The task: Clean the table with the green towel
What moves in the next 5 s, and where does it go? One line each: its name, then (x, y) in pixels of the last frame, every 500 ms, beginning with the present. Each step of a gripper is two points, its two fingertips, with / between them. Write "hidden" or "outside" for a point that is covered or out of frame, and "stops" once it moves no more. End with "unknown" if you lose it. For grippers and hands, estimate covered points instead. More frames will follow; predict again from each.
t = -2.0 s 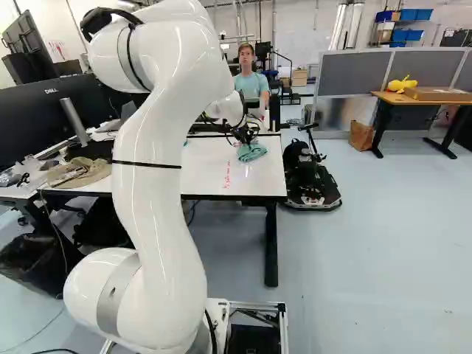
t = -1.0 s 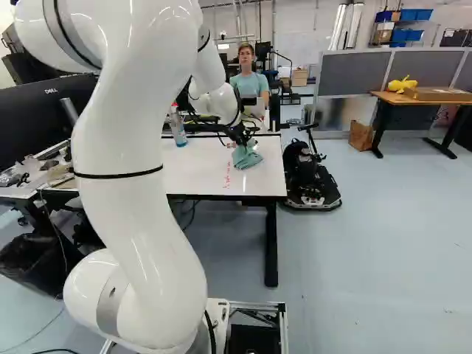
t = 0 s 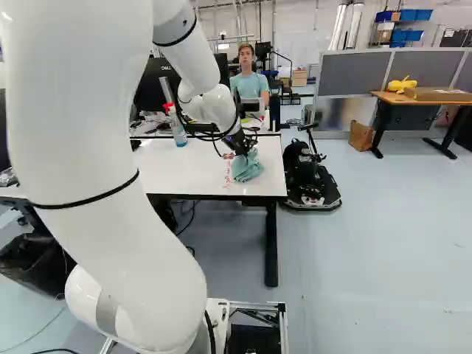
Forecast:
green towel: (246, 167) (247, 167) (247, 167) (244, 161) (235, 158) (227, 154) (221, 156) (216, 162) (214, 168) (219, 173) (228, 177)
robot's right gripper: (246, 157)/(249, 157) (246, 158)/(249, 158) (246, 158)/(249, 158) (245, 150)/(248, 151) (236, 147)/(239, 147) (228, 144)/(231, 144) (220, 146)/(223, 146) (215, 151)/(218, 150) (214, 156)/(217, 156) (219, 161)/(222, 161) (228, 164)/(232, 164)

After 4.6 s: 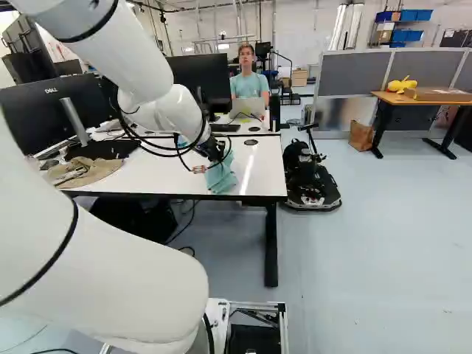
green towel: (220, 174) (230, 178) (230, 178) (229, 183) (229, 189) (229, 193) (229, 195) (229, 195) (231, 192) (235, 187) (237, 179)
robot's right gripper: (220, 162)/(224, 162) (230, 165)/(234, 165) (230, 165)/(234, 165) (230, 170)/(233, 171) (228, 178)/(232, 178) (228, 180)/(232, 180) (229, 187)/(232, 188) (229, 188)/(232, 188) (231, 186)/(235, 186) (237, 178)/(240, 178) (240, 171)/(243, 172)

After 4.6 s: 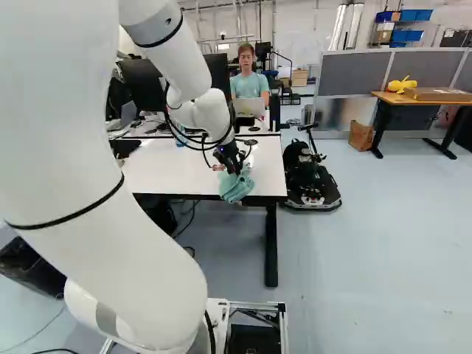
green towel: (236, 186) (237, 178) (237, 171) (232, 171) (228, 177) (224, 184) (223, 190) (228, 192) (233, 186) (235, 178) (234, 171)
robot's right gripper: (238, 177)/(241, 177) (240, 170)/(243, 170) (238, 164)/(241, 165) (229, 165)/(232, 165) (223, 171)/(226, 171) (219, 178)/(223, 178) (219, 185)/(222, 185) (230, 185)/(233, 185) (236, 178)/(239, 179) (237, 172)/(240, 172) (235, 165)/(238, 166)

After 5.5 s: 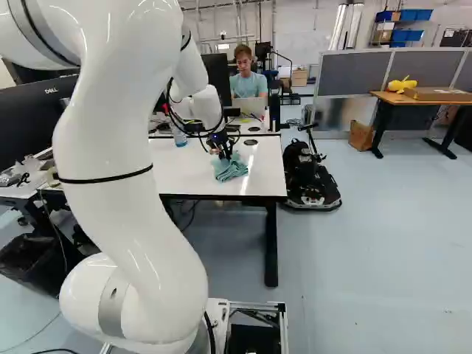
green towel: (229, 167) (225, 172) (223, 177) (224, 185) (229, 189) (229, 185) (229, 183) (232, 188) (237, 190) (236, 187) (236, 183)
robot's right gripper: (228, 162)/(231, 162) (222, 166)/(225, 166) (220, 172)/(223, 172) (221, 178)/(225, 178) (228, 181)/(231, 181) (227, 175)/(231, 175) (228, 172)/(232, 172) (233, 176)/(236, 177) (238, 179)/(242, 179) (238, 179)/(242, 179) (238, 171)/(242, 172)

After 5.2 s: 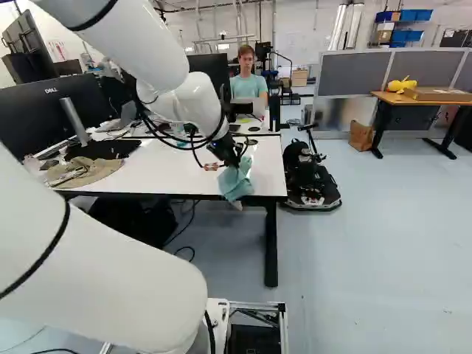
green towel: (235, 181) (229, 174) (226, 173) (226, 175) (226, 177) (226, 178) (228, 177) (230, 172) (228, 171) stops
robot's right gripper: (237, 168)/(241, 169) (231, 162)/(234, 163) (226, 160)/(229, 160) (227, 167)/(230, 167) (227, 171)/(230, 171) (226, 175)/(230, 175) (232, 172)/(235, 173) (234, 166)/(237, 166) (233, 161)/(236, 161) (225, 162)/(228, 162) (221, 167)/(224, 167)

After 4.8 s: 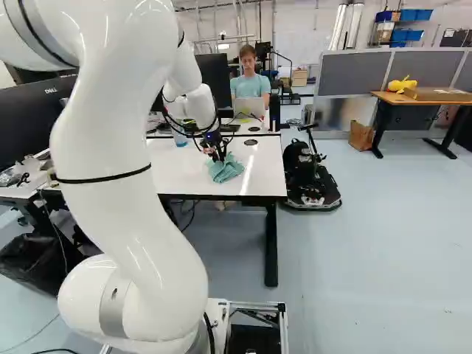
green towel: (225, 169) (226, 175) (226, 181) (232, 178) (233, 172) (232, 166) (226, 162) (220, 163) (217, 169) (219, 175) (222, 178)
robot's right gripper: (222, 165)/(225, 165) (220, 171)/(223, 171) (225, 176)/(228, 176) (235, 173)/(238, 173) (237, 167)/(240, 167) (233, 162)/(236, 162) (226, 158)/(229, 158) (218, 160)/(221, 160) (214, 165)/(217, 165) (215, 171)/(218, 171) (224, 173)/(228, 173)

